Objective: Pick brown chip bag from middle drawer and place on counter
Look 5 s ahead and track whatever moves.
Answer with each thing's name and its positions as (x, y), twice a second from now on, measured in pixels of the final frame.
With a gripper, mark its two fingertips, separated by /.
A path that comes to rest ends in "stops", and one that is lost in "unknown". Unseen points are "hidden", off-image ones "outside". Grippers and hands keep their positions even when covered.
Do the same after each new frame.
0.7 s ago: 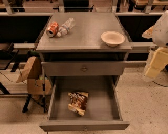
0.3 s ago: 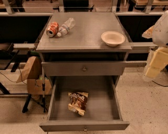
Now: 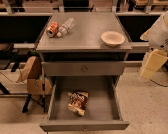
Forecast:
robot gripper with yellow fingers: (142, 80)/(140, 38) (115, 87)/(122, 53) (96, 91)/(108, 66) (85, 93)/(99, 75) (80, 93)/(96, 79) (76, 93)/(93, 83) (71, 93)/(91, 88) (67, 94)/(89, 93) (66, 95)/(88, 95) (64, 98)/(86, 99) (66, 100)/(85, 101)

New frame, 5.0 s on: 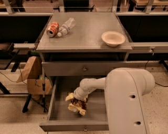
brown chip bag: (78, 103) (75, 103) (77, 103) (85, 100) (94, 92) (99, 82) (98, 68) (93, 53) (85, 40) (79, 28) (76, 23)
robot gripper with yellow fingers: (66, 100)/(85, 101) (68, 100)/(79, 100) (75, 98)/(81, 98) (83, 94)/(87, 94) (92, 85)/(96, 85) (97, 75)/(101, 75) (95, 60)/(99, 60) (89, 45)/(94, 44) (83, 31)/(88, 31) (78, 19)/(83, 20) (75, 15)/(80, 17)

